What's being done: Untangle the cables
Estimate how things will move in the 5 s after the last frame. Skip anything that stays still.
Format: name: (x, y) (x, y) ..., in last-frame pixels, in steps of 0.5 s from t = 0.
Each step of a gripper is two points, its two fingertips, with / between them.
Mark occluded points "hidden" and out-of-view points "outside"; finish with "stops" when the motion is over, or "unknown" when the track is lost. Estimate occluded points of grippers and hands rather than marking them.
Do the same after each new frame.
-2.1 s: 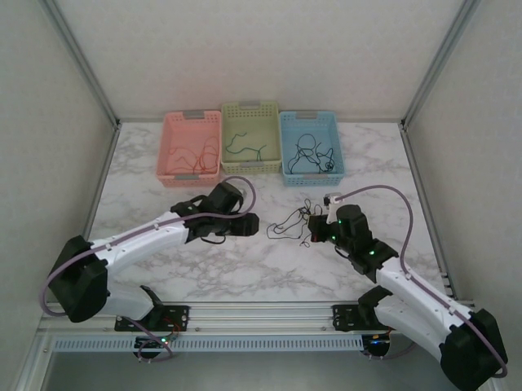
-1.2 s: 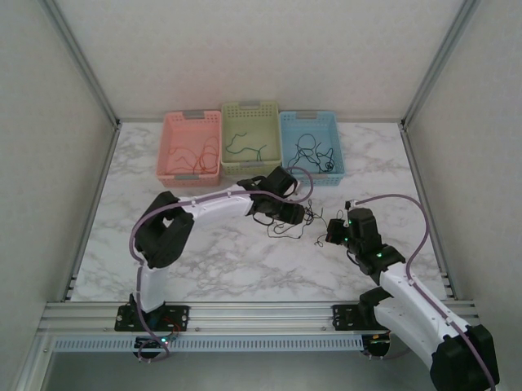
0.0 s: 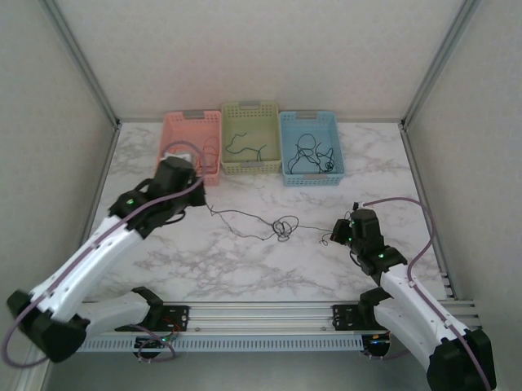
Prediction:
long black cable: (249, 222) (223, 210) (218, 209) (230, 229) (236, 240) (239, 240) (241, 239) (244, 237) stops
thin black cable: (317, 230) (318, 228) (319, 228) (322, 231) (316, 226) (325, 222) (321, 232) (316, 242) (312, 250) stops
knotted black cable: (282, 228) (272, 225) (269, 225) (269, 235) (270, 239) (277, 236) (279, 237) (281, 237) stops
robot's left gripper: (199, 185)/(199, 185) (134, 184)/(135, 184) (117, 185)/(118, 185) (164, 200)/(164, 200) (191, 213)/(192, 213) (190, 216)/(190, 216) (192, 217)/(192, 217) (196, 213)/(196, 213) stops
robot's right gripper: (339, 224)/(339, 224) (348, 225)/(348, 225) (348, 224)/(348, 224) (349, 226)/(349, 227) (338, 212)/(353, 221) (356, 209)/(382, 222) (336, 214)/(351, 221) (330, 251)/(335, 254) (331, 239)/(340, 246) (283, 216)/(293, 217) (281, 223)/(289, 222)

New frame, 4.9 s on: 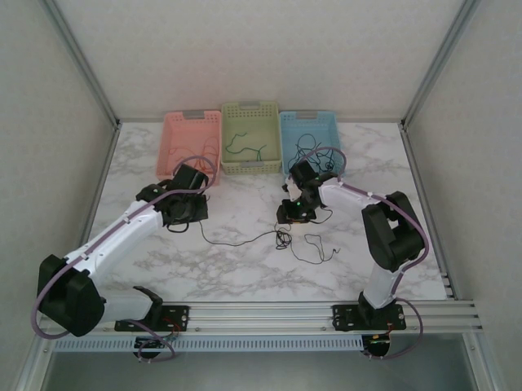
long black cable: (245, 236) (245, 236) (245, 236) (245, 236) (245, 236) (244, 235) (242, 231) (237, 227) (234, 233) (233, 234) (229, 222)
thin black cable: (312, 250) (312, 250) (312, 250) (312, 250) (312, 250) (312, 250) (312, 249) (311, 248) (308, 247) (308, 247) (307, 241)
knotted black cable: (283, 237) (283, 237) (283, 238) (283, 238) (282, 239) (281, 239) (282, 234) (281, 231) (273, 233) (272, 233) (275, 219)
robot's left gripper: (198, 211)/(198, 211) (197, 211)/(197, 211) (197, 211)/(197, 211) (197, 211)/(197, 211) (196, 212)/(196, 212) (195, 212)/(196, 212) (193, 212)/(193, 212) (180, 212)/(180, 212) (184, 213)/(184, 213) stops
robot's right gripper: (281, 222)/(289, 222) (278, 224)/(286, 224) (280, 228)/(284, 228) (279, 224)/(284, 224) (278, 230)/(287, 230) (279, 232)/(281, 232) (282, 224)/(283, 224) (281, 220)/(284, 221) (279, 224)/(282, 224) (283, 227)/(291, 227) (288, 231)/(290, 231)

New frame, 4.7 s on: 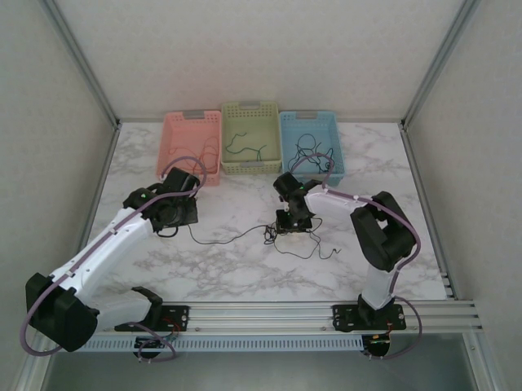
long black cable: (233, 234) (226, 215) (201, 207) (137, 233) (187, 220) (214, 230) (220, 229) (225, 228) stops
thin black cable: (308, 247) (307, 237) (319, 226) (369, 208) (353, 203) (337, 203) (342, 205) (346, 207) stops
knotted black cable: (272, 233) (277, 210) (304, 196) (385, 217) (361, 222) (316, 213) stops
robot's left gripper: (185, 213)/(185, 213) (184, 213)/(185, 213) (135, 191)/(135, 191) (117, 195)/(117, 195) (171, 176)/(172, 176) (186, 192)/(186, 192) (194, 192)/(194, 192) (202, 190)/(202, 190) stops
robot's right gripper: (283, 231)/(291, 231) (289, 230)/(289, 230) (356, 186)/(357, 186) (375, 208)/(375, 208) (341, 184)/(341, 184) (339, 192)/(339, 192) (311, 197)/(325, 201) (239, 230)/(249, 219) (224, 231)/(231, 218) (229, 233)/(236, 217) (224, 234)/(226, 229)

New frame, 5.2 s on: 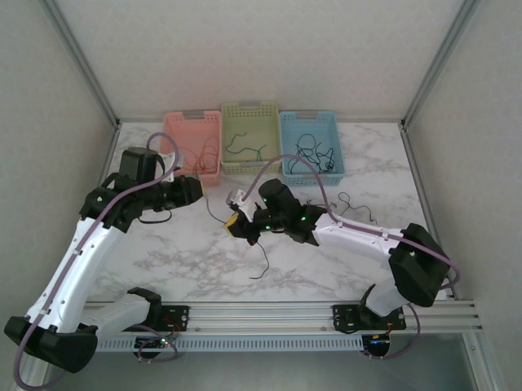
long black cable: (227, 223) (301, 152) (313, 119) (308, 140) (307, 146) stops
thin black cable: (346, 207) (346, 207) (346, 207) (346, 207) (346, 207) (346, 207) (345, 200) (339, 174) (310, 169) (304, 141) (321, 110)
knotted black cable: (316, 211) (316, 211) (316, 211) (316, 211) (316, 211) (316, 211) (320, 210) (333, 210) (333, 229) stops
robot's left gripper: (199, 192)/(205, 190) (170, 192)/(196, 186) (164, 197)/(191, 191) (167, 201)/(193, 196) (173, 201)/(199, 196) (176, 203)/(201, 198) (175, 203)/(200, 199) (194, 204)/(215, 200) (216, 207)/(233, 206) (218, 209)/(234, 207) (209, 209)/(226, 208)
robot's right gripper: (226, 227)/(226, 227) (281, 141)/(281, 141) (306, 87)/(306, 87) (294, 137)/(306, 138) (346, 157)/(359, 162) (355, 200)/(363, 209) (359, 202)/(359, 202) (350, 147)/(350, 147) (307, 152)/(307, 152) (313, 115)/(313, 115) (326, 44)/(326, 44)

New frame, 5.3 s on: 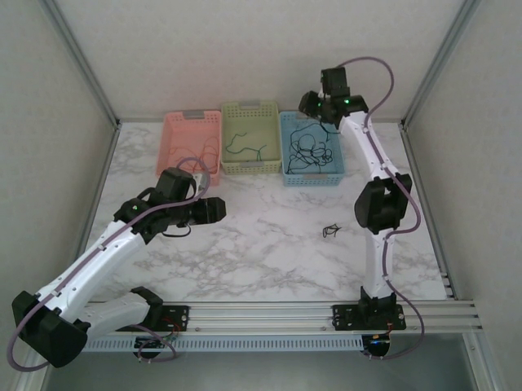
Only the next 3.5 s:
thin black cable: (312, 141) (304, 150) stops
knotted black cable: (331, 231) (331, 231) (329, 227) (326, 208) (313, 176) (300, 165) stops
robot's left gripper: (207, 211)/(224, 210) (206, 211)/(224, 210) (206, 211)/(225, 211) (207, 212)/(225, 211) (202, 210)/(223, 209) (157, 189)/(184, 184) (146, 184)/(169, 180) (151, 190)/(179, 186)
robot's right gripper: (305, 105)/(315, 109) (327, 164)/(343, 169) (328, 220)/(342, 225) (330, 202)/(330, 202) (321, 124)/(334, 130) (347, 158)/(365, 164) (369, 196)/(383, 202) (350, 191)/(370, 194)

